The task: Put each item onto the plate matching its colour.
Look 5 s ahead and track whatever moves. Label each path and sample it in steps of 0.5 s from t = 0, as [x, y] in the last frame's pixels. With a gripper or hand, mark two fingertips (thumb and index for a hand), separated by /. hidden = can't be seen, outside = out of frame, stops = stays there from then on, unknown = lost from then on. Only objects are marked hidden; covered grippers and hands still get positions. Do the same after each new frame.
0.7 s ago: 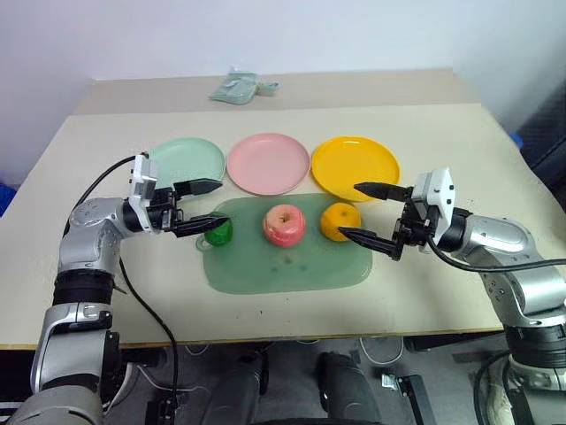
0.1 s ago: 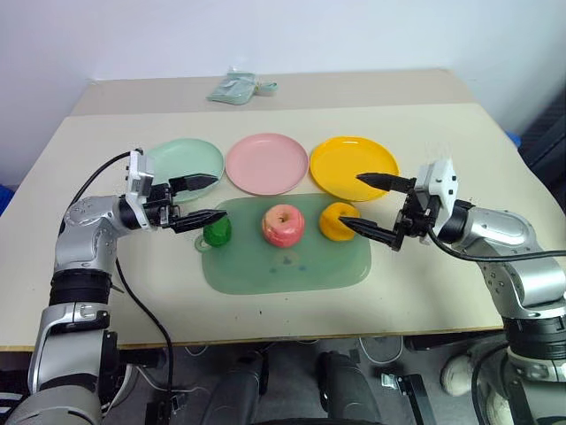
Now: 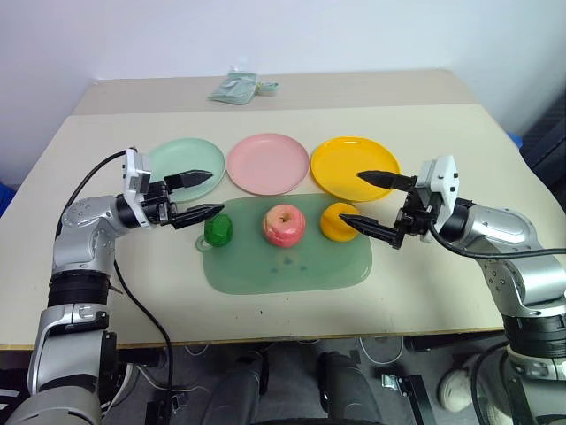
green lime: [218, 229] [218, 229] [218, 229] [203, 196] [181, 165] [172, 156] [190, 160] [208, 168] [208, 168] hidden hidden
pink-red apple: [284, 225] [284, 225] [284, 225] [284, 225] [284, 225] [284, 225] [284, 225] [284, 225] [286, 224] [269, 186] [254, 150]
left gripper: [213, 174]/[225, 206] [218, 190]/[232, 220] [222, 206]/[239, 233] [199, 181]/[226, 199] [169, 154]/[204, 163] [157, 141]/[191, 146] [192, 149]/[218, 167] [264, 196]/[269, 232] [284, 201]/[292, 233] [261, 168]/[281, 189] [241, 129]/[272, 143]
right gripper: [357, 174]/[339, 215] [348, 174]/[332, 216] [340, 173]/[325, 216] [338, 168]/[323, 213] [327, 156]/[307, 199] [315, 145]/[291, 185] [319, 149]/[297, 189] [317, 157]/[298, 198] [340, 172]/[323, 213] [351, 156]/[329, 193] [359, 148]/[334, 182]
human hand: outside outside outside outside outside outside outside [541, 300]/[544, 328] [552, 302]/[560, 325] [550, 303]/[557, 327] [548, 303]/[555, 328]

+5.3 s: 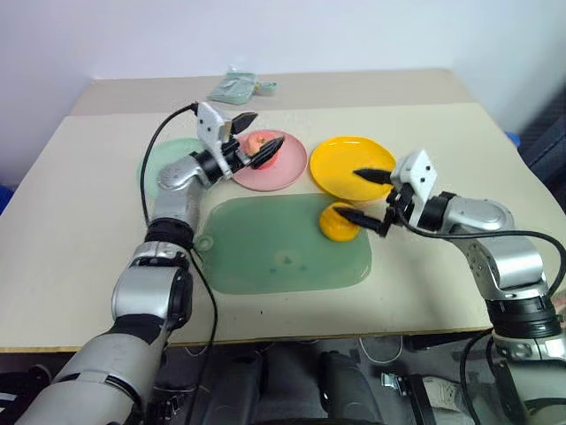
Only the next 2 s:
yellow-orange citrus fruit: [340, 221] [337, 221] [340, 211] [346, 191] [350, 175]
left gripper: [257, 114]/[285, 137] [252, 178]/[259, 213] [249, 185]/[254, 224] [247, 179]/[254, 217] [241, 176]/[250, 212]
right gripper: [353, 172]/[333, 207] [345, 195]/[328, 226] [346, 191]/[327, 218] [349, 167]/[327, 196] [342, 176]/[325, 214]
human hand: [552, 301]/[559, 326] [543, 300]/[548, 326] [541, 300]/[545, 326] stops

